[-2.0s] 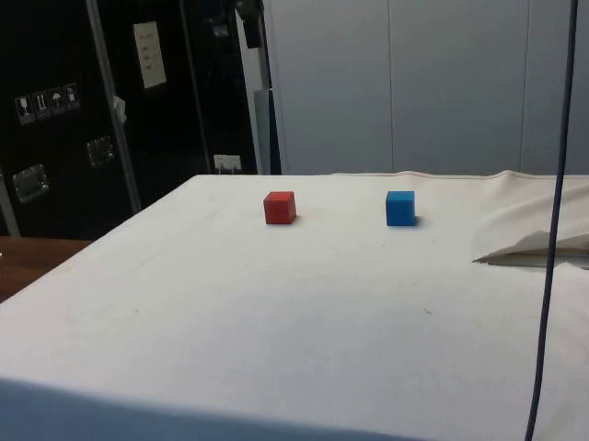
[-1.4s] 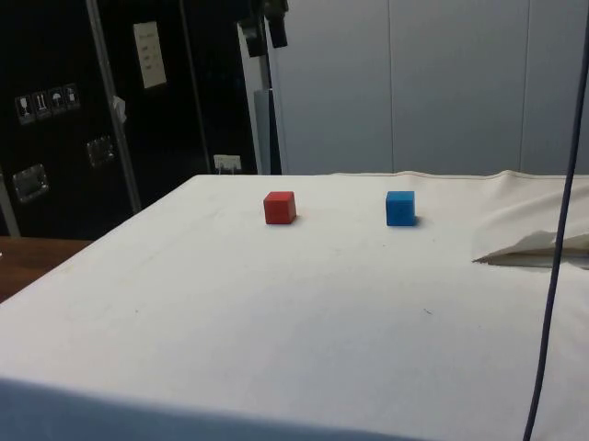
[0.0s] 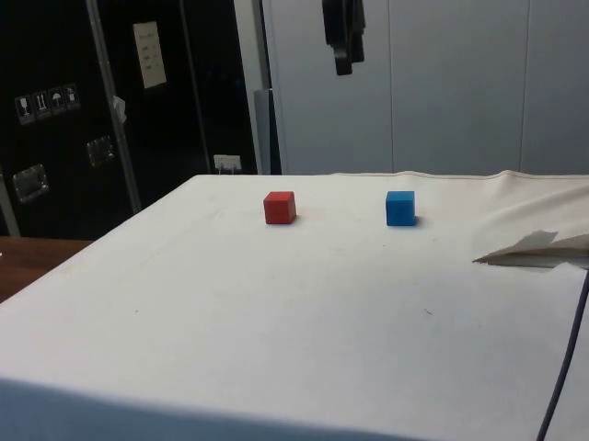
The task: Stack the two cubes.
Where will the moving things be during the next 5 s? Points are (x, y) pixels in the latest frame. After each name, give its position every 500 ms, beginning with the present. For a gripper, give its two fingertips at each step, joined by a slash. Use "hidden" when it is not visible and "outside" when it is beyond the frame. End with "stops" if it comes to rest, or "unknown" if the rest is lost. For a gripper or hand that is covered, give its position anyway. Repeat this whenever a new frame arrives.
black robot gripper: (344, 73)/(357, 60) (364, 90)/(375, 76) (385, 107)/(394, 93) (400, 127)/(409, 112) (410, 149)/(418, 133) (411, 162)/(419, 144) (407, 177)/(414, 158) (405, 187)/(412, 167) (403, 196)/(410, 175) (401, 203)/(408, 183) (400, 209)/(406, 189)

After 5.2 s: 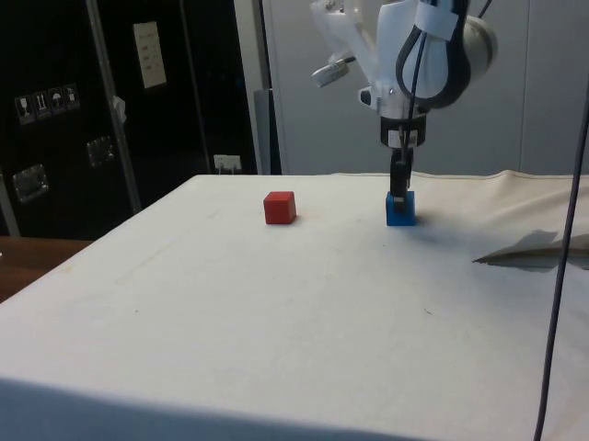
blue cube: (400, 209) (400, 208) (400, 208) (399, 205) (392, 195) (380, 182) (362, 166) (343, 151) (323, 139) (301, 131) (280, 122)
black robot gripper: (399, 211)/(405, 191) (399, 212)/(404, 195) (399, 213)/(403, 198) (397, 211)/(401, 199) (390, 200)/(395, 188) (378, 188)/(384, 176) (359, 173)/(366, 161) (341, 158)/(348, 146) (320, 146)/(328, 135) (298, 137)/(307, 127) (276, 129)/(285, 118)

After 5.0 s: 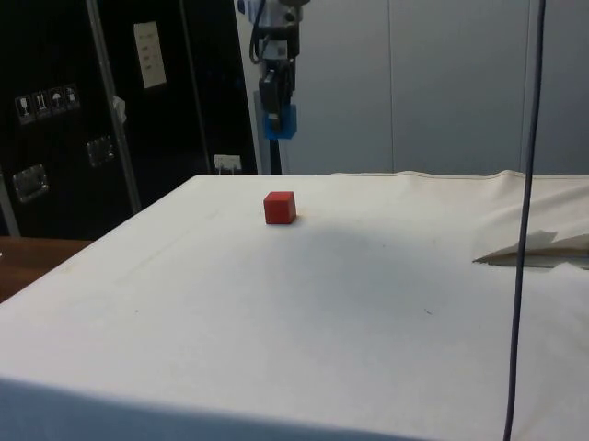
blue cube: (280, 122) (276, 134) (272, 145) (269, 158) (272, 173) (275, 181) stops
black robot gripper: (276, 129)/(285, 118) (272, 140)/(281, 130) (267, 152)/(277, 141) (264, 164)/(274, 153) (267, 179)/(276, 168) (270, 187)/(279, 175) (269, 191)/(278, 179) (271, 191)/(280, 179) (270, 191)/(281, 176) (265, 184)/(281, 165) (261, 168)/(278, 152)

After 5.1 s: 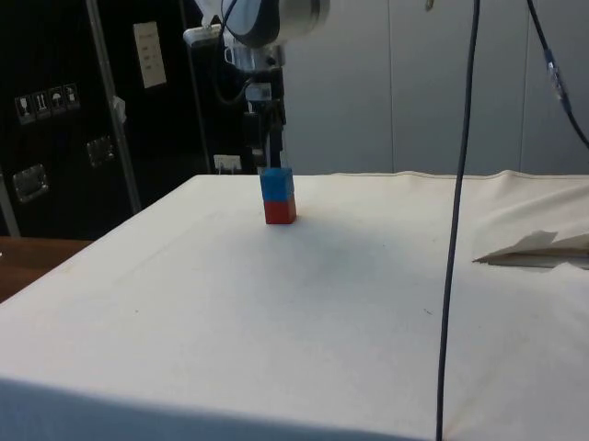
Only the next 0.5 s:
black robot gripper: (260, 165)/(277, 149) (254, 144)/(272, 130)

